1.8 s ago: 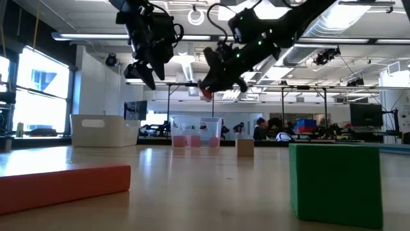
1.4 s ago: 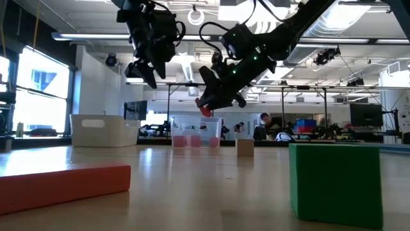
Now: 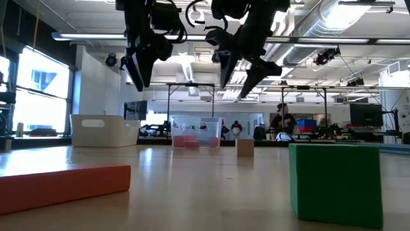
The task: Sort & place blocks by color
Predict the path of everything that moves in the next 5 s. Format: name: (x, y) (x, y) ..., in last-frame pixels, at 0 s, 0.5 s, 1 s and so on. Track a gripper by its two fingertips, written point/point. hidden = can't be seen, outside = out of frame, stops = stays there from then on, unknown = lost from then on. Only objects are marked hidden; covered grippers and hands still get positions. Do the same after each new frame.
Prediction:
plain wooden cube: (245, 148) (245, 148) (245, 148) (243, 140) (239, 122) (234, 103) (225, 68) (215, 32) (211, 7) (212, 0) (214, 1)
robot's left gripper: (140, 90)/(146, 87) (140, 90)/(146, 87) (141, 90)/(146, 87) (141, 90)/(147, 87) (141, 90)/(147, 87) (142, 90)/(147, 87) (158, 83)/(163, 74) (192, 59)/(191, 44) (215, 27)/(211, 8) (220, 16)/outside (222, 14)/outside
robot's right gripper: (222, 88)/(239, 97) (228, 101)/(248, 108) (234, 139)/(255, 140) (240, 148)/(251, 148) (241, 147)/(248, 147) (231, 110)/(237, 112) (217, 66)/(221, 71) (210, 26)/(213, 32) outside/(206, 5) outside outside/(213, 2)

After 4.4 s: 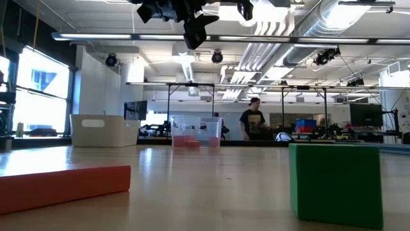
plain wooden cube: (212, 0) (214, 1) (215, 2) (215, 5) (200, 25) (165, 61) (131, 97) (120, 106) hidden hidden hidden
robot's left gripper: (218, 18)/outside (222, 14)/outside (222, 9)/outside (222, 9)/outside (208, 44)/(208, 35) (145, 94)/(148, 93) (117, 106)/(122, 107) (109, 108)/(116, 110) (111, 109)/(122, 110) (126, 94)/(135, 92) (116, 64)/(122, 57)
robot's right gripper: outside outside/(213, 2) outside/(213, 2) outside/(214, 7) outside/(218, 17) (221, 17)/(227, 32) (227, 29)/(232, 40) (231, 34)/(235, 44) (236, 38)/(240, 48) (236, 30)/(241, 43) outside/(241, 11)

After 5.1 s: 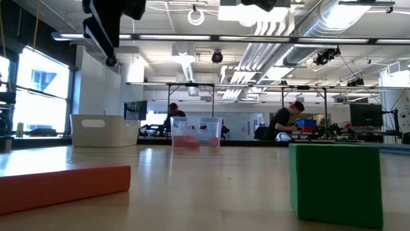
green cube: (336, 185) (336, 185) (336, 185) (336, 185) (336, 185) (336, 185) (328, 184) (356, 162) (384, 140) (406, 122) hidden
robot's left gripper: (112, 59)/(117, 50) (99, 45)/(101, 34) (79, 34)/(78, 18) (71, 30)/(69, 12) (72, 30)/(71, 12) (74, 31)/(73, 13) (76, 31)/(74, 14) (76, 31)/(74, 14) (77, 31)/(74, 14) (78, 31)/(75, 14) (89, 23)/(89, 2)
robot's right gripper: outside/(245, 3) outside outside/(281, 25) (375, 77)/(279, 90) (388, 94)/(277, 94) (381, 165)/(273, 148) (367, 175)/(288, 161) (360, 165)/(320, 164) outside/(385, 144) outside outside

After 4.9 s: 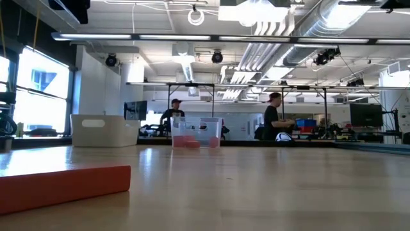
long flat red block: (59, 186) (59, 186) (59, 186) (59, 186) (59, 186) (59, 186) (69, 181) (86, 173) (104, 165) (133, 147) (193, 92)
robot's left gripper: (87, 25)/(86, 4) (112, 13)/outside (114, 30)/(118, 6) (86, 67)/(94, 45) (85, 93)/(104, 63) (65, 155)/(84, 133) (61, 198)/(79, 190) (82, 187)/(89, 192) (101, 181)/(102, 186) (143, 146)/(143, 147) (192, 89)/(195, 87)
robot's right gripper: outside outside outside outside outside outside outside outside outside outside (400, 77)/outside

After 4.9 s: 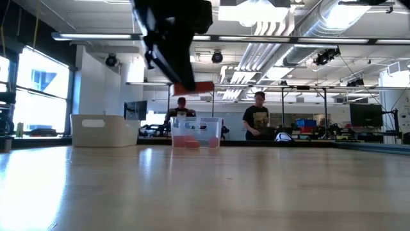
long flat red block: (193, 88) (194, 106) (195, 125) (195, 143) stops
robot's left gripper: (187, 96)/(190, 94) (192, 91)/(196, 90) (186, 96)/(192, 95) (188, 96)/(196, 93) (182, 39)/(188, 31) (144, 35)/(148, 24) (120, 48)/(118, 35) (107, 53)/(102, 41) (107, 59)/(101, 46) stops
robot's right gripper: outside (328, 92)/(339, 90) (283, 104)/(292, 101) (269, 108)/(276, 105) (244, 106)/(251, 107) (196, 65)/(204, 73) (178, 14)/(187, 26) (198, 0)/(207, 11) outside (307, 31)/(308, 42) (323, 67)/(322, 77)

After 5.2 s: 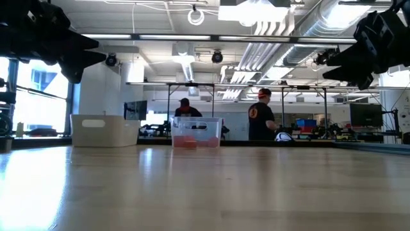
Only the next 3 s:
robot's right gripper: (325, 65)/(323, 76) (321, 78)/(320, 88) stops

